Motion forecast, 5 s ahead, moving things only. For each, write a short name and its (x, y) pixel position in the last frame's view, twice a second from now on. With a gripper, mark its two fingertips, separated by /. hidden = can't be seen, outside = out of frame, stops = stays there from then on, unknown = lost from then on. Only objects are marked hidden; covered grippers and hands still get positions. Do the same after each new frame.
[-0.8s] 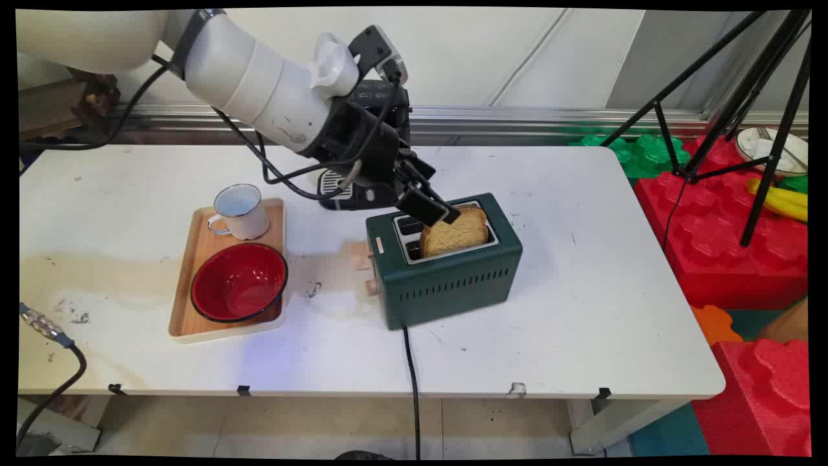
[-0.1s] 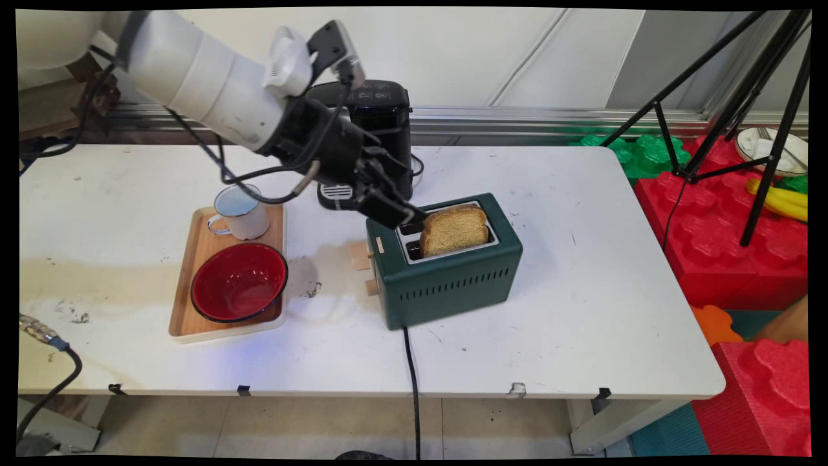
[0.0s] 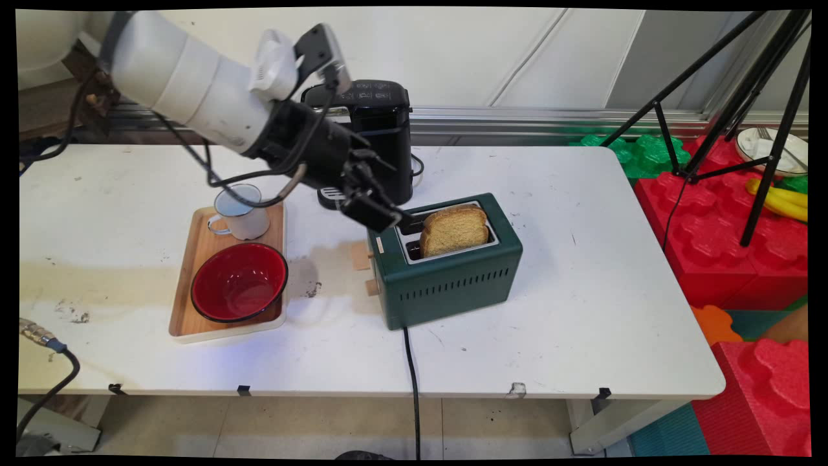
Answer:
black robot gripper: (399, 221)/(379, 175) (370, 240)/(356, 193) (349, 256)/(338, 207) (346, 256)/(339, 224) (345, 254)/(342, 238) (350, 248)/(349, 243) (356, 250)/(355, 244) (362, 250)/(361, 245) (365, 255)/(364, 249) (366, 262)/(365, 255) (367, 265)/(366, 259)

